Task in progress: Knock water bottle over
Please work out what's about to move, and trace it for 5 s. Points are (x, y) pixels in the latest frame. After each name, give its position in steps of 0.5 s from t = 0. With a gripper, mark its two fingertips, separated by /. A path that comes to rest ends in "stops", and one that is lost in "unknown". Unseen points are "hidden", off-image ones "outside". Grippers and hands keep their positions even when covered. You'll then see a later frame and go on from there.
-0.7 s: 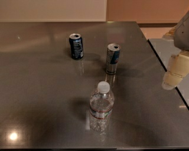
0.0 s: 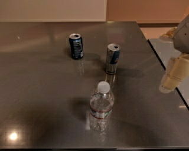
clear plastic water bottle: (101, 108) (101, 108) (101, 108) (101, 108) (101, 108) (101, 108) (102, 108) (108, 104) (125, 93) (141, 85) (150, 85)
robot gripper: (160, 38)/(163, 91) (146, 44)/(149, 101) (132, 53)/(136, 111) (118, 62)/(122, 122) (108, 68)/(113, 130) (99, 73)/(105, 132) (94, 82)/(97, 121) (98, 85)/(99, 109) (115, 77)/(115, 98) (130, 71)/(131, 90) (136, 73)/(139, 90)

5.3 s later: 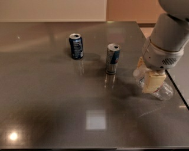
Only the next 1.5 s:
clear plastic water bottle: (154, 85) (153, 87) (154, 88) (155, 89)
robot gripper: (139, 73)/(143, 91) (135, 76)/(142, 94) (131, 76)/(144, 102) (127, 73)/(148, 114)

